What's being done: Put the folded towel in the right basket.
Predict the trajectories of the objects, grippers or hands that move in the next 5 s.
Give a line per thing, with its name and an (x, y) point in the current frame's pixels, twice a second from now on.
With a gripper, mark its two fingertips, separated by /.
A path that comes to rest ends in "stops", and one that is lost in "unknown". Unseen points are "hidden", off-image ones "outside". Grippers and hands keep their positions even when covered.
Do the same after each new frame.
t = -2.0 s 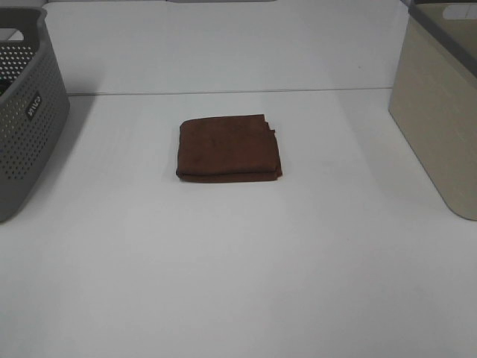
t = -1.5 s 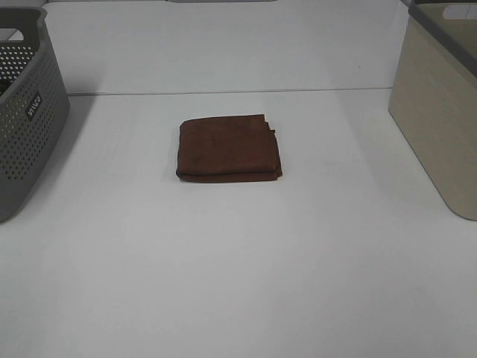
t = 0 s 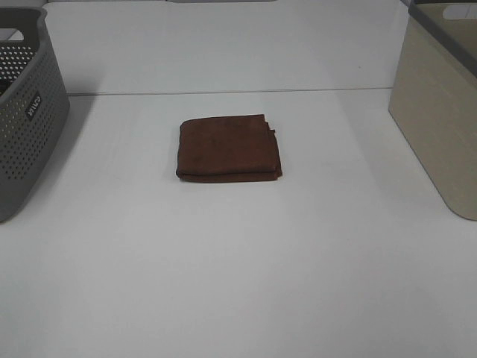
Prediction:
folded brown towel: (228, 148) (228, 148) (228, 148) (228, 148) (228, 148) (228, 148) (228, 148) (228, 148) (226, 149) (227, 143) (299, 62)
black robot gripper: outside outside outside outside outside (334, 47)/(381, 48) (272, 117)/(309, 126) (255, 146)/(287, 156) (244, 153)/(269, 156) (251, 142)/(257, 141) (262, 80)/(268, 78)

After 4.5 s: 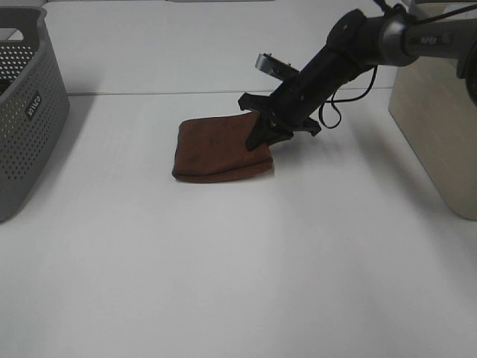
folded brown towel: (223, 148) (292, 68) (350, 13) hidden hidden hidden hidden hidden hidden hidden hidden
black robot gripper: (250, 149)/(256, 148) (262, 80)/(268, 78) outside outside outside outside outside outside outside outside outside

